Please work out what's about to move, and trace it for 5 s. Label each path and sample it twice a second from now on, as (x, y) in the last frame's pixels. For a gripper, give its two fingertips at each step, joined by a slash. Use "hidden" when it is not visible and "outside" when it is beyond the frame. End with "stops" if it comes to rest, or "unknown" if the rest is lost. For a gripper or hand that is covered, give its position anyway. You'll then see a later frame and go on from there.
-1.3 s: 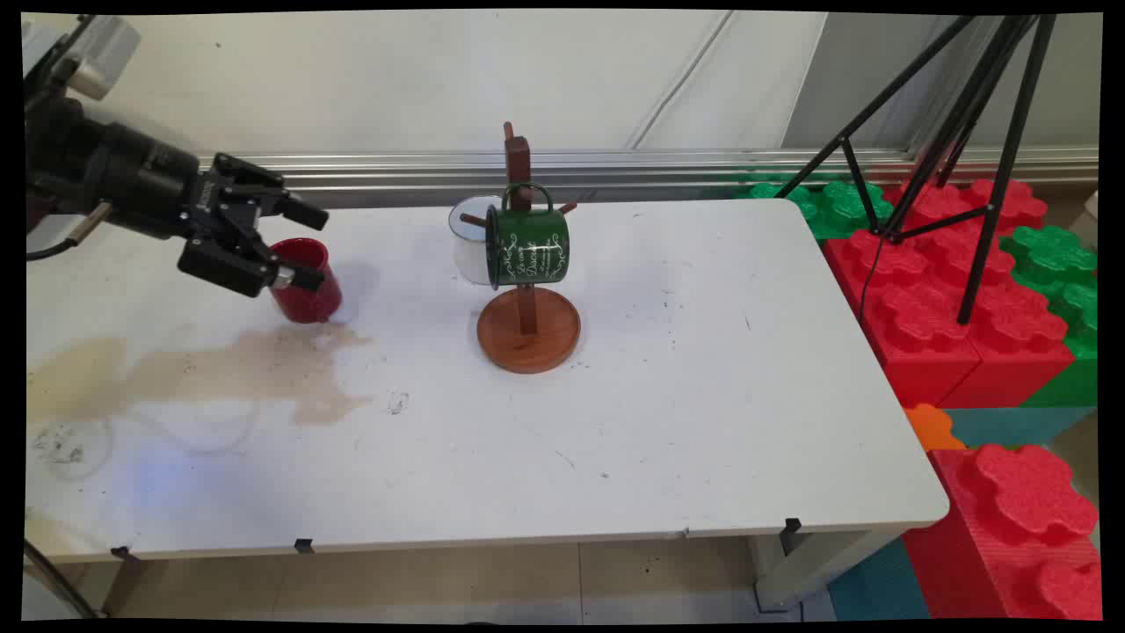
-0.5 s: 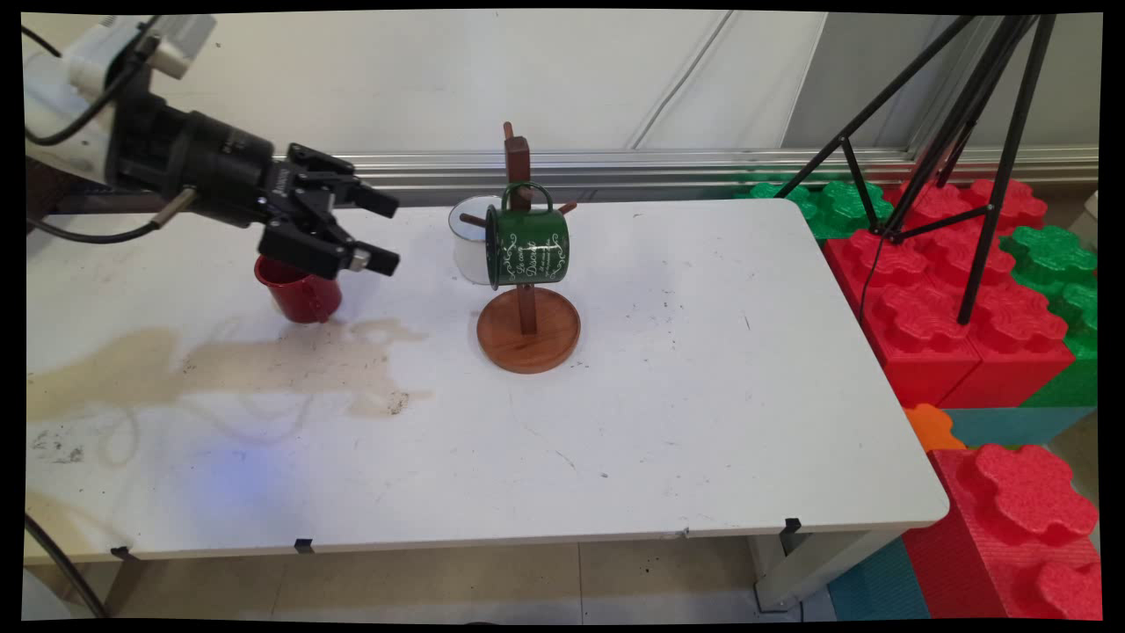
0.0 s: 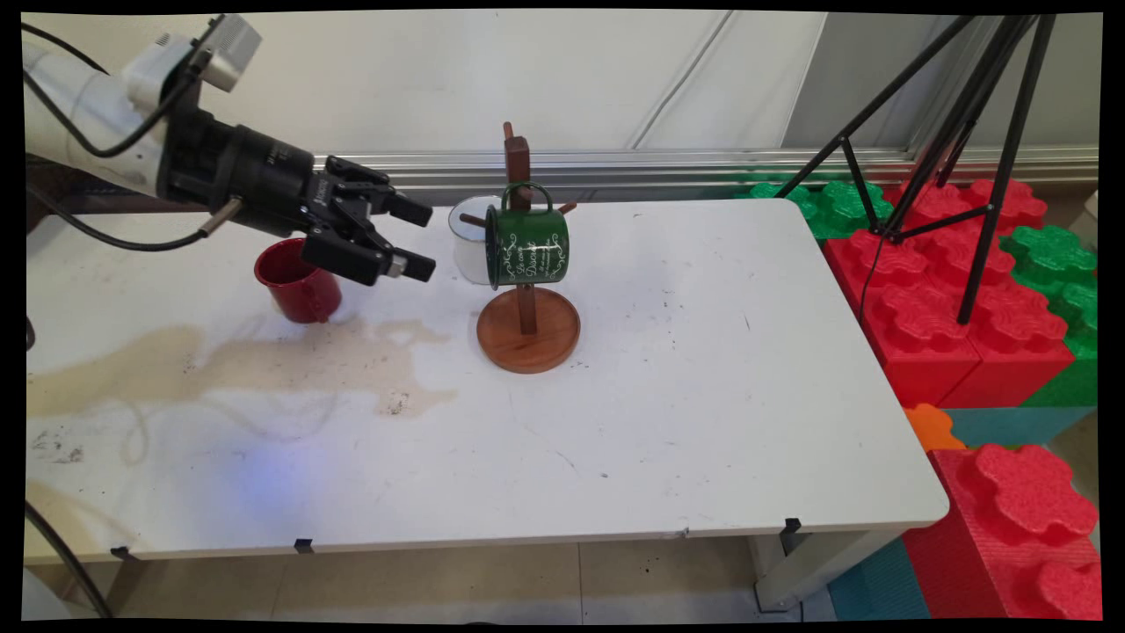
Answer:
robot gripper: (431, 271)/(429, 216) (450, 274)/(444, 224) (470, 277)/(459, 231) (488, 278)/(474, 236) (502, 270)/(487, 233) (512, 265)/(499, 234) (518, 262)/(510, 245) (515, 261)/(512, 254) (515, 266)/(512, 259) (515, 272)/(513, 265) (502, 291)/(501, 283)

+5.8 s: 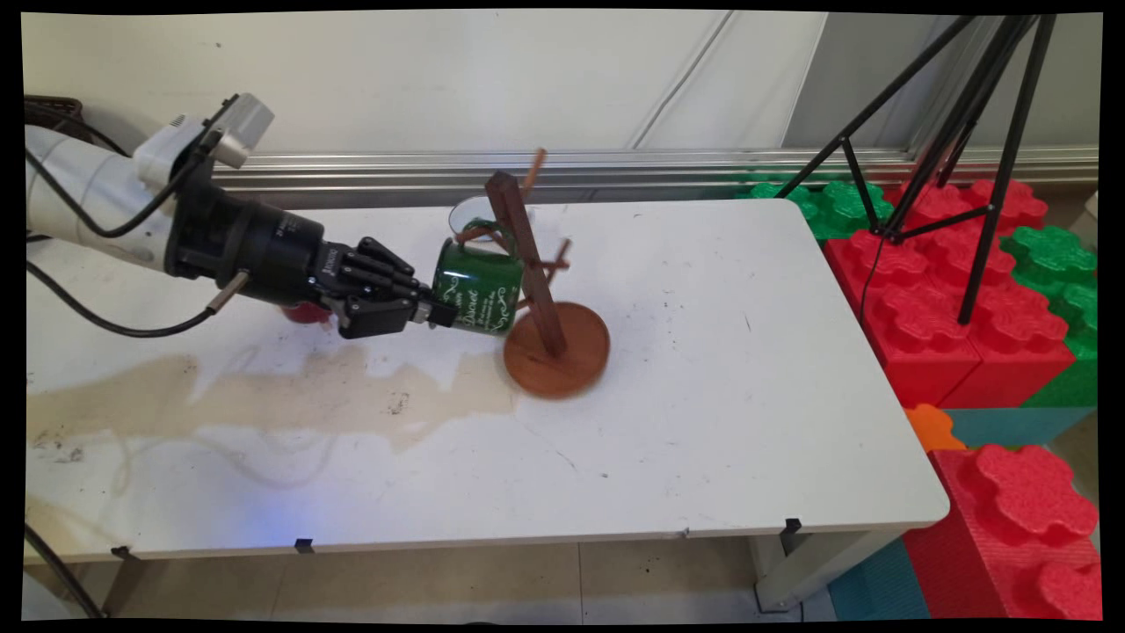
green enamel mug: (476, 287) (470, 277) (474, 262) (476, 256) (451, 260) (419, 265) (380, 277) (339, 291) (312, 310) (295, 329) (287, 347)
wooden mug tree: (540, 292) (546, 295) (548, 317) stops
robot gripper: (453, 316)/(455, 308) (444, 307)/(445, 299) (451, 292)/(452, 285) (452, 286)/(453, 279) (423, 289)/(425, 282) (387, 294)/(388, 287) (346, 304)/(349, 296) (303, 316)/(307, 309) (277, 331)/(281, 325) (261, 349)/(265, 344) (254, 368)/(258, 363)

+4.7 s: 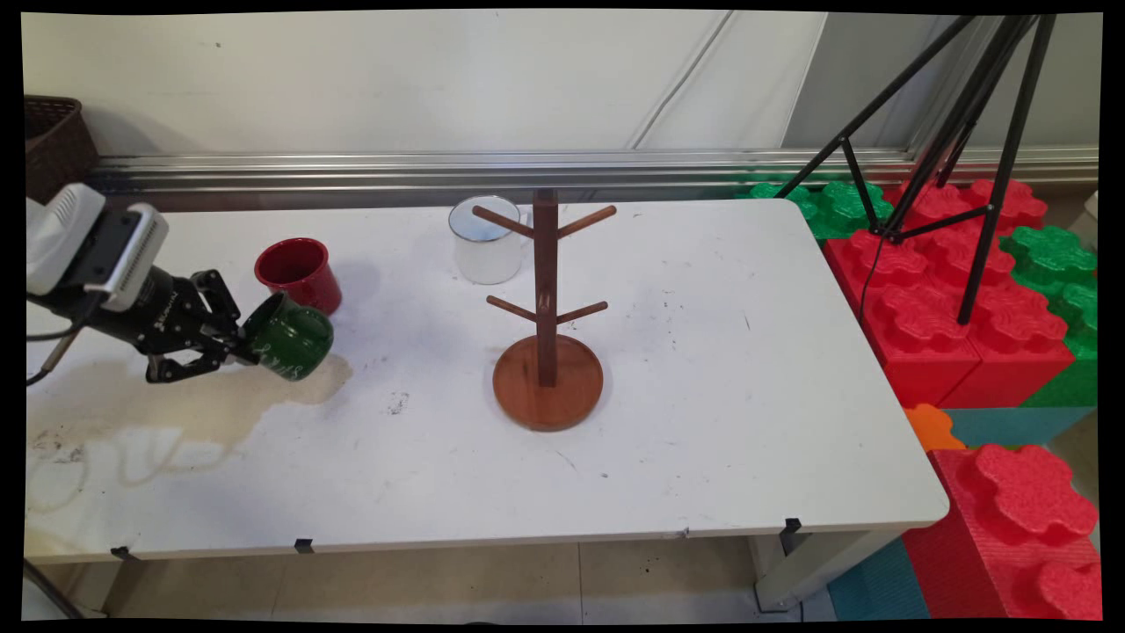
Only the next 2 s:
green enamel mug: (290, 338) (283, 356) (288, 362) (295, 361) (299, 350)
robot gripper: (257, 359)/(260, 353) (252, 377)/(255, 372) (256, 385)/(259, 380) (260, 390)/(265, 376) (257, 404)/(272, 352)

